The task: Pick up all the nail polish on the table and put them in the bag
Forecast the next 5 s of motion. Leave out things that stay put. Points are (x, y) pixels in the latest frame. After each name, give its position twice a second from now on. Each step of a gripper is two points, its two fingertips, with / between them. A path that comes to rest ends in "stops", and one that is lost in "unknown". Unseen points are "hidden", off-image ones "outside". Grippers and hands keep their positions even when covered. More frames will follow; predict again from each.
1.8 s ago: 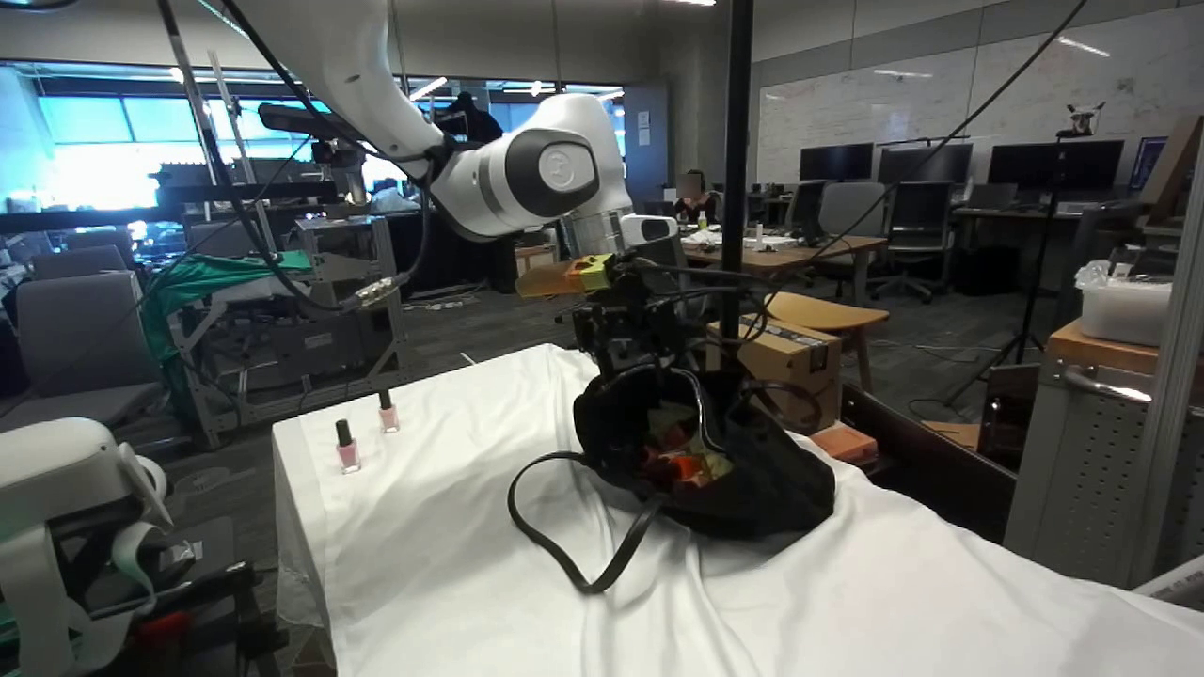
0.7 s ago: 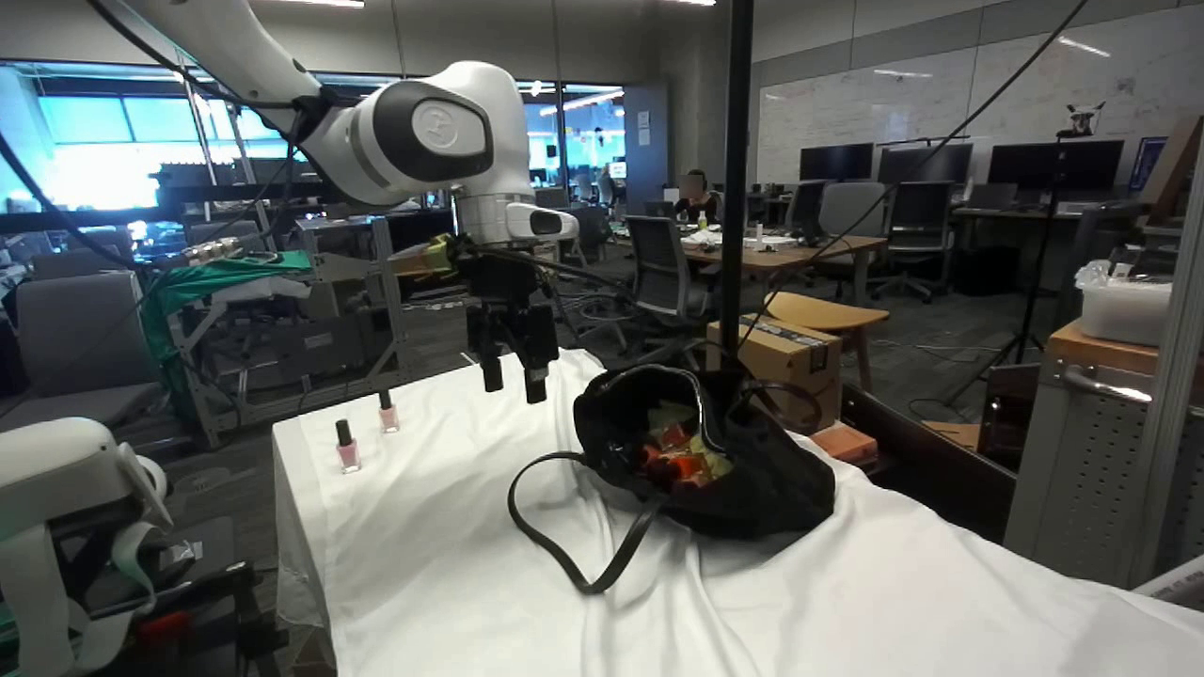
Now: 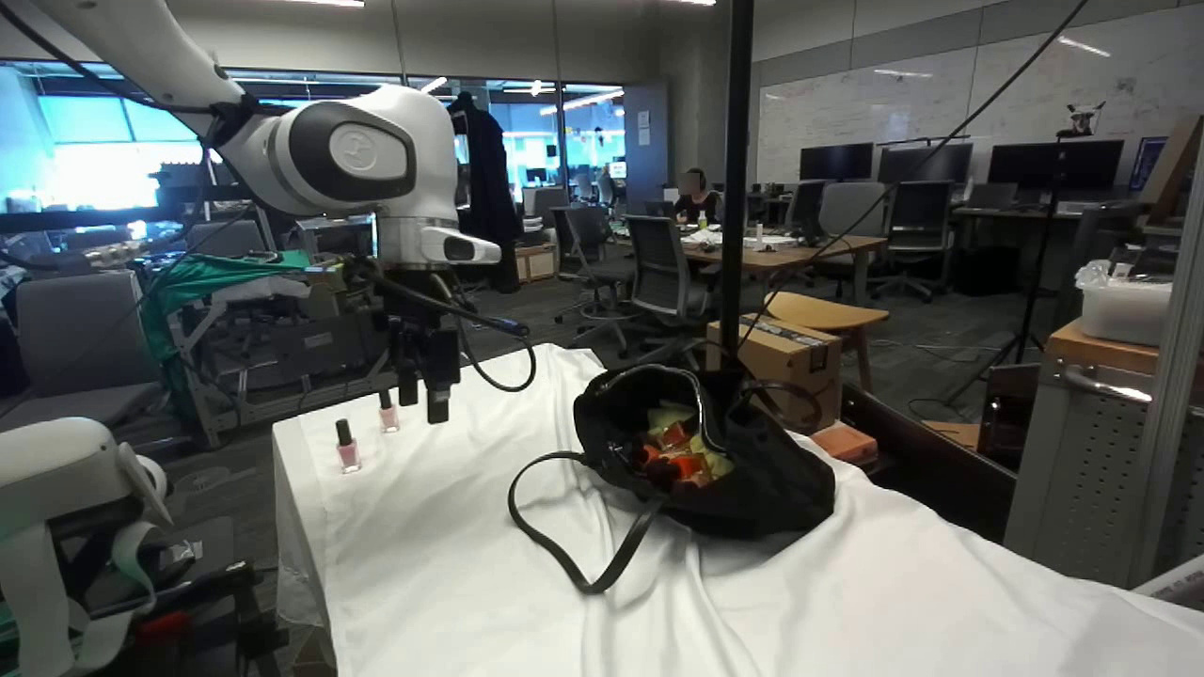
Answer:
gripper: (441, 421)/(412, 406) (401, 423)/(377, 405) (400, 427)/(373, 409) (388, 426)/(363, 406) (375, 423)/(350, 403) (364, 427)/(340, 407) (353, 431)/(330, 410) (342, 441)/(321, 418) (344, 447)/(324, 424) (346, 457)/(327, 432) (349, 467)/(330, 441)

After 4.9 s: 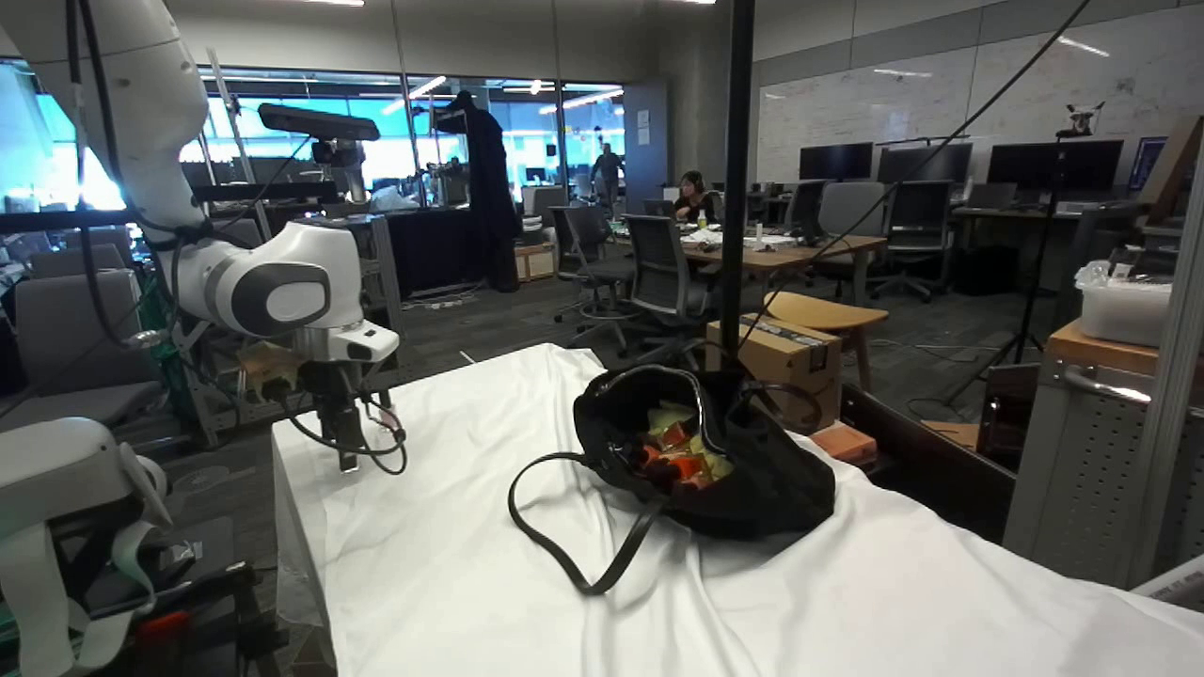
pink nail polish bottle with black cap: (346, 446) (346, 446) (346, 446) (346, 446) (347, 446) (358, 444) (402, 432) (478, 412) (554, 392) (609, 385) (639, 393)
gripper: (349, 465)/(330, 439) (351, 468)/(333, 442) (356, 468)/(337, 443) (355, 469)/(340, 450) (352, 467)/(343, 456) (363, 469)/(356, 459) (405, 450)/(400, 441) (474, 429)/(470, 419) (564, 408)/(558, 397) (629, 401)/(622, 390) (661, 410)/(652, 400)

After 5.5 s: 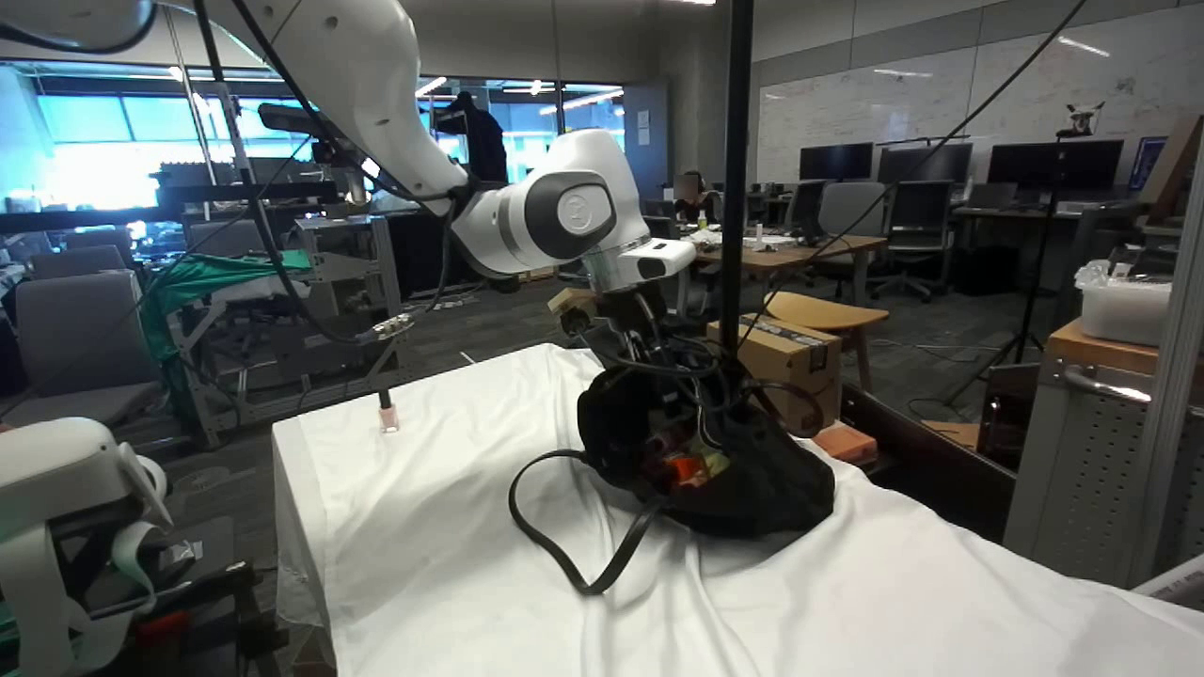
pink nail polish bottle with black cap: (668, 401) (668, 432) stops
gripper: (676, 416)/(660, 398) (674, 420)/(652, 398) (624, 429)/(602, 408) (529, 432)/(511, 411) (456, 432)/(439, 414) (423, 425)/(407, 409) (419, 414)/(405, 398) (425, 402)/(412, 386) (425, 396)/(411, 381) (419, 399)/(405, 383) (408, 402)/(395, 386)

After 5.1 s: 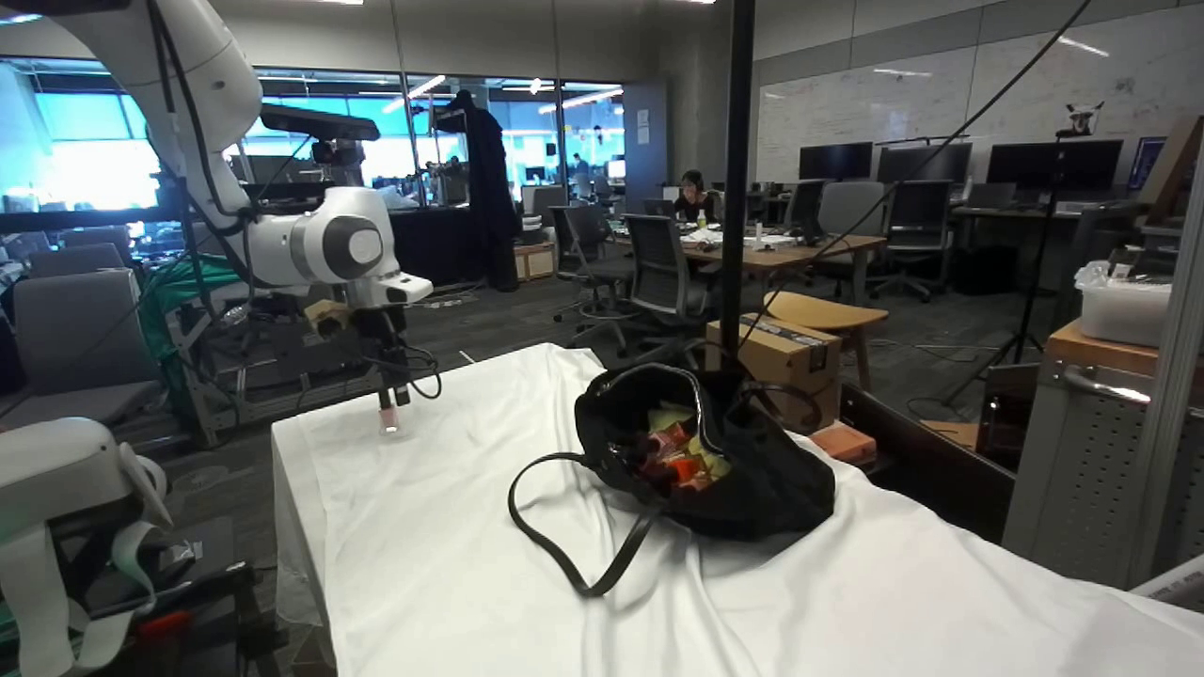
gripper: (405, 402)/(392, 386) (395, 408)/(382, 392) (392, 416)/(380, 399) (390, 421)/(377, 403) (390, 425)/(375, 407) (393, 426)/(377, 406) (393, 426)/(378, 406) (394, 425)/(378, 406) (392, 427)/(381, 413) stops

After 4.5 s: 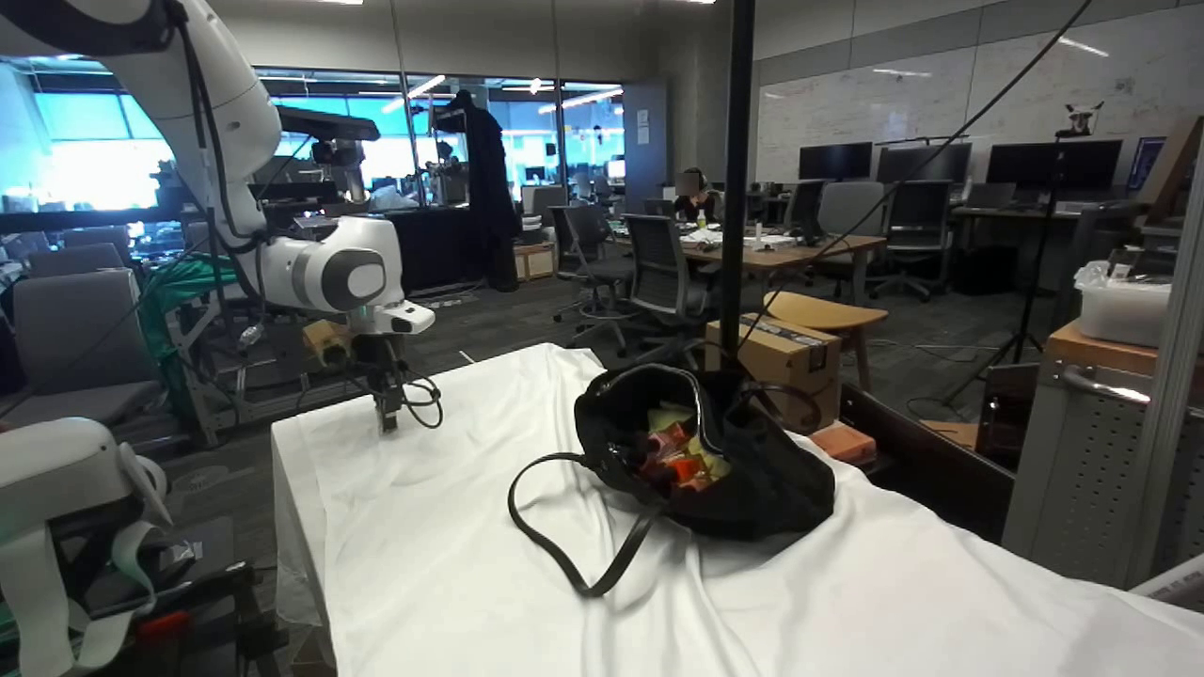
pale pink nail polish bottle with black cap: (388, 412) (389, 412) (412, 408) (466, 395) (519, 382) (586, 372) (633, 381) (663, 390) (683, 426) (689, 440) (689, 442)
gripper: (391, 426)/(385, 418) (393, 427)/(386, 419) (419, 423)/(411, 416) (471, 408)/(463, 403) (531, 394)/(522, 390) (596, 384)/(588, 381) (649, 390)/(640, 386) (677, 399)/(667, 394) (686, 397)/(666, 388) (655, 389)/(626, 381) (554, 325)/(522, 327)

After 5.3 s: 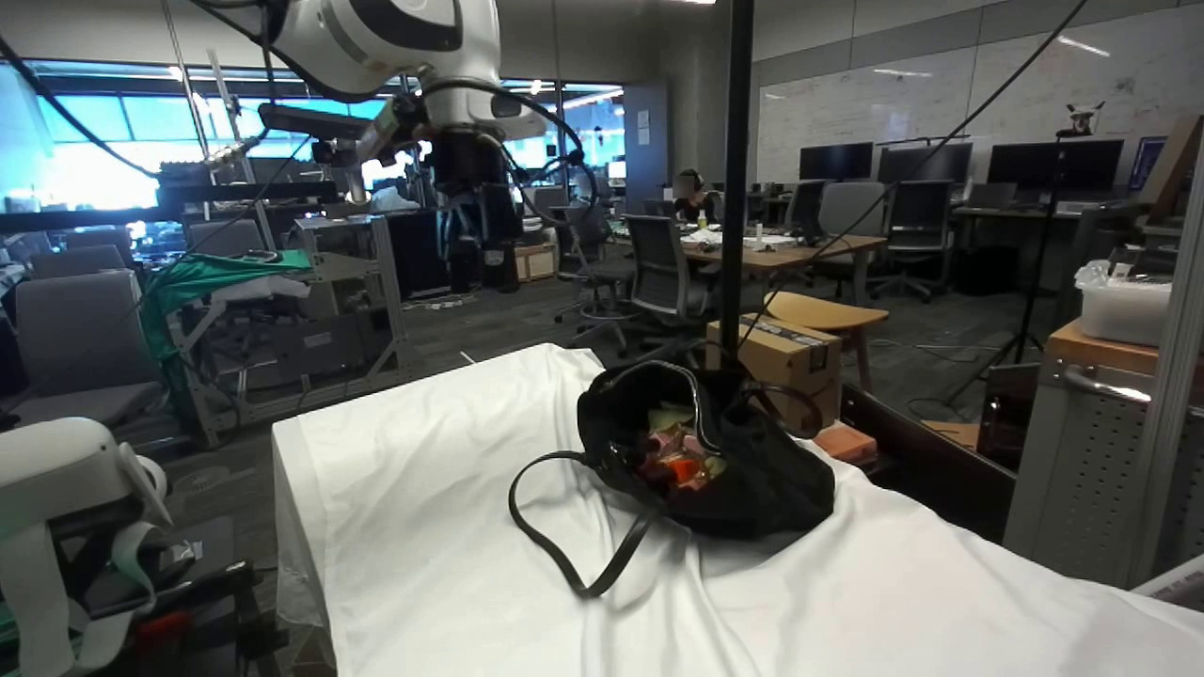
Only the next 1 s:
gripper: (494, 287)/(464, 294) (404, 250)/(381, 258) (378, 246)/(357, 253)

